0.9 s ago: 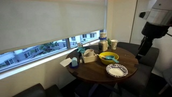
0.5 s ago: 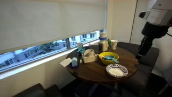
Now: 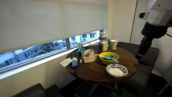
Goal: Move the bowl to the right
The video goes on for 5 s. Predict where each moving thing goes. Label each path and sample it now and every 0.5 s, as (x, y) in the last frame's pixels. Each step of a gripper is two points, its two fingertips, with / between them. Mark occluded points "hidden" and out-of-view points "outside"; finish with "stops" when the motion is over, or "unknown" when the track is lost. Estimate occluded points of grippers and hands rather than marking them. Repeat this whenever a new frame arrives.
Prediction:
blue and white patterned paper bowl: (117, 71) (117, 71) (117, 71) (117, 71) (117, 71) (120, 73) (123, 72) (128, 56) (135, 48) (132, 43) (130, 44)
gripper: (140, 50)/(137, 58) (138, 59)/(134, 64) (136, 61)/(131, 63) (132, 64)/(127, 65) (128, 69)/(124, 69) (125, 70)/(124, 70) (127, 69)/(127, 69) (134, 52)/(133, 52) (142, 48)/(142, 48) (139, 41)/(139, 41) (136, 41)/(136, 41)

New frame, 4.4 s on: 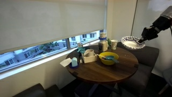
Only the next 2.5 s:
blue and white patterned paper bowl: (133, 43) (130, 43) (127, 44) (124, 45) (119, 50) (120, 51)
gripper: (140, 43)/(139, 43) (136, 40)/(136, 40) (135, 46)/(135, 46) (130, 46)/(130, 46) (126, 47)/(124, 46) (131, 46)/(125, 43)

